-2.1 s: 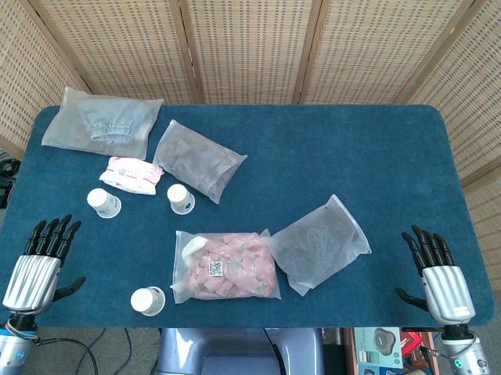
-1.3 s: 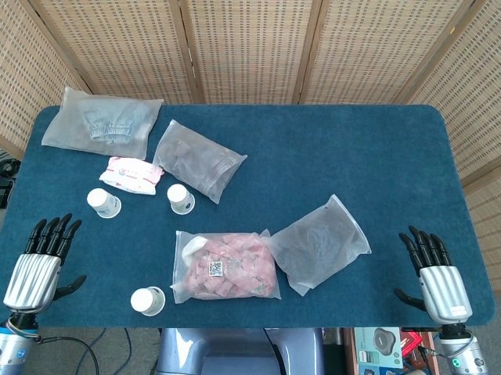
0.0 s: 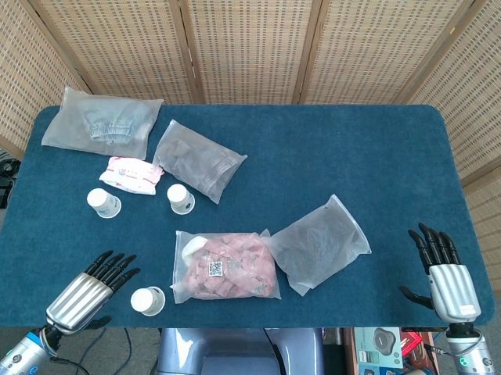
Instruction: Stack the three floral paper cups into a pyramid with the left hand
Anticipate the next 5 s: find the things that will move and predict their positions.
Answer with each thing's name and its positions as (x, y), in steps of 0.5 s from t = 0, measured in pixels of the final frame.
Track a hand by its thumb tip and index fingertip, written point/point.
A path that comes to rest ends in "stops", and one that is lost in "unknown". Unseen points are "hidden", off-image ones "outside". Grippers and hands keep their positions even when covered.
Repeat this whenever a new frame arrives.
white floral paper cup: (147, 301) (147, 301) (147, 301) (147, 301) (145, 298) (137, 277) (130, 245) (134, 225) (136, 212) (144, 206) (151, 203)
left robot hand: (110, 318)/(139, 270) (120, 322)/(148, 280) (126, 320)/(152, 282) (134, 316)/(155, 285) (134, 311)/(150, 285) (126, 291)/(139, 264) (122, 259)/(130, 232) (127, 238)/(133, 213) (130, 225)/(134, 200) (139, 217)/(142, 193) (146, 213)/(148, 190)

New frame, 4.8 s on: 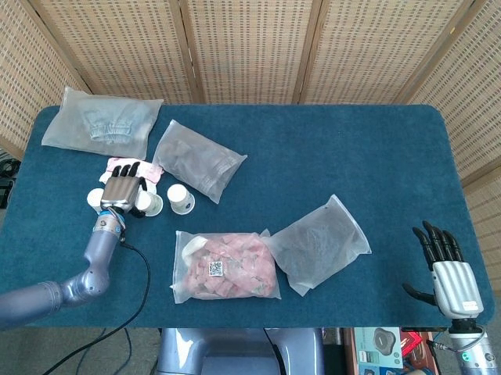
white floral paper cup: (104, 203) (104, 203) (104, 203) (104, 203) (104, 203) (104, 203) (104, 203) (104, 205) (107, 209) (117, 201) (141, 193)
left robot hand: (144, 214)/(146, 191) (149, 213)/(151, 189) (149, 211)/(149, 171) (143, 208)/(143, 158) (99, 205)/(99, 156) (75, 211)/(73, 176) (90, 219)/(90, 186) (97, 217)/(97, 187) (102, 218)/(101, 194) (113, 211)/(111, 186) (135, 203)/(136, 177)

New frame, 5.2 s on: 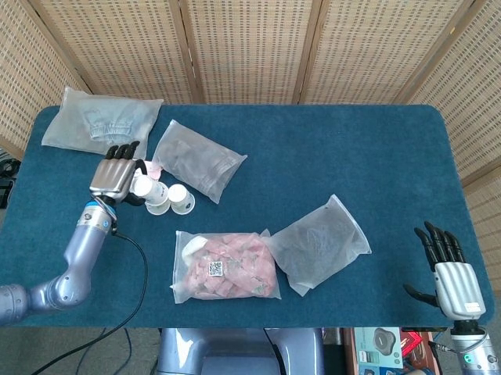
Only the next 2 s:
white floral paper cup: (150, 190) (157, 187) stops
left robot hand: (144, 200)/(146, 173) (151, 197)/(152, 172) (156, 200)/(159, 170) (152, 199)/(154, 151) (128, 223)/(130, 162)

